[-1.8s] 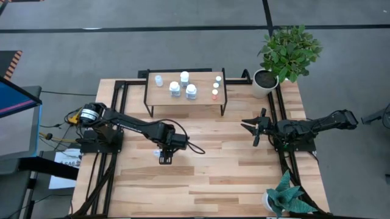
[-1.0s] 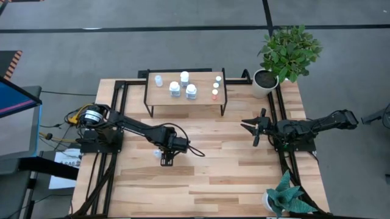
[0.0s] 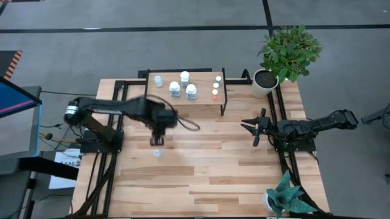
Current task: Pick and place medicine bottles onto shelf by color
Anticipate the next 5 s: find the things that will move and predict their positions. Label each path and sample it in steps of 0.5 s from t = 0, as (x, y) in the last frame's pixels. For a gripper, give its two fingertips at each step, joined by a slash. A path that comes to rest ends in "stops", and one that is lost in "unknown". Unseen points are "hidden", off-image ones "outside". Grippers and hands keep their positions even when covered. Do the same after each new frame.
robot's left gripper: (163, 125)/(163, 131) (156, 91)/(157, 96) (159, 90)/(160, 94) (162, 91)/(162, 96) (162, 85)/(163, 92) (168, 106)/(169, 113) (158, 135)/(157, 142) (159, 144)/(159, 151) (157, 148)/(157, 155) (159, 150)/(158, 157) (159, 151)/(159, 156)

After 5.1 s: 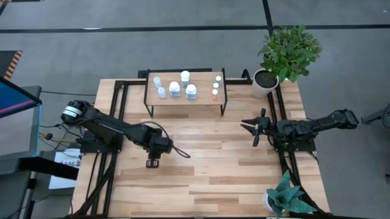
small translucent white bottle: hidden (158, 126) hidden hidden hidden hidden hidden (153, 94) stops
robot's left gripper: (159, 151)/(159, 155) (158, 124)/(158, 128) (153, 93)/(154, 97) (150, 88)/(151, 92) (153, 89)/(154, 93) (154, 91)/(155, 95) (154, 86)/(155, 93) (160, 82)/(161, 89) (172, 82)/(172, 86) (175, 78)/(175, 81) (187, 96)/(187, 99)

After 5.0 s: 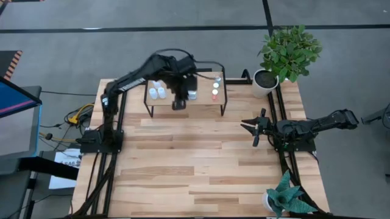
robot's left gripper: (187, 96)/(187, 99) (193, 93)/(193, 95) (189, 88)/(189, 89) (193, 94)/(193, 94) (182, 112)/(181, 113) (172, 116)/(172, 117) (155, 121)/(155, 122) (146, 124)/(146, 125) (150, 119)/(150, 120) (152, 122)/(152, 122) (154, 125)/(154, 125)

